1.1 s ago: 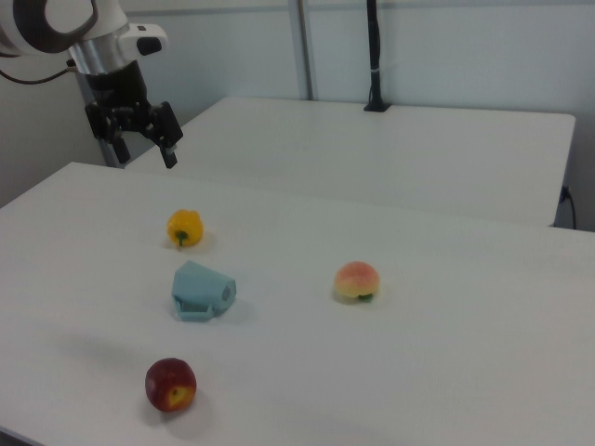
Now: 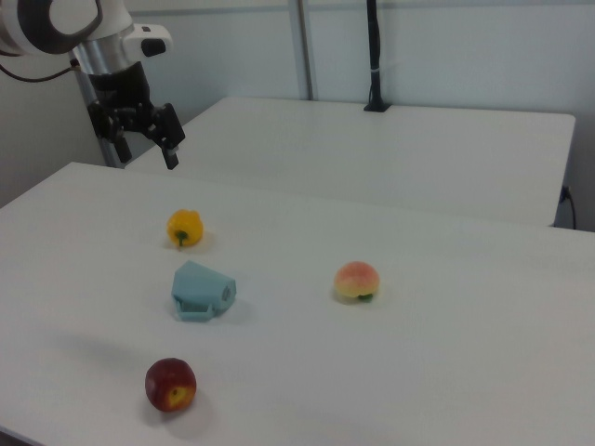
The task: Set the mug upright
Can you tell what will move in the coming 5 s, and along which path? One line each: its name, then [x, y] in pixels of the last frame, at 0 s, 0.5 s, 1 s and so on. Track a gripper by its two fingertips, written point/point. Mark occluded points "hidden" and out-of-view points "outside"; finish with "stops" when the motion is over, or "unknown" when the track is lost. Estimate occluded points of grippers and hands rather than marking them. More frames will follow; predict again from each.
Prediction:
light blue mug: [203, 291] [203, 291] [203, 291] [203, 291] [203, 291] [203, 291] [208, 295] [203, 292] [188, 282] [174, 272] [165, 268]
gripper: [174, 167]/[132, 162] [154, 172]/[112, 166] [149, 196]/[109, 193] [158, 227]/[127, 229] [180, 248]/[155, 254] [202, 259]/[180, 269] [215, 276]/[196, 287] [213, 283]/[207, 287] [203, 274]/[200, 275] [190, 256]/[187, 256] [188, 280]/[183, 280]

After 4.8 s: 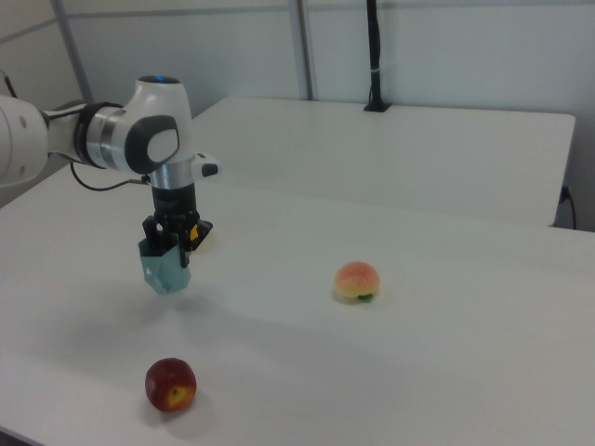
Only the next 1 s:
gripper: [187, 265]/[183, 265] [188, 284]/[184, 284] [202, 268]/[171, 266]

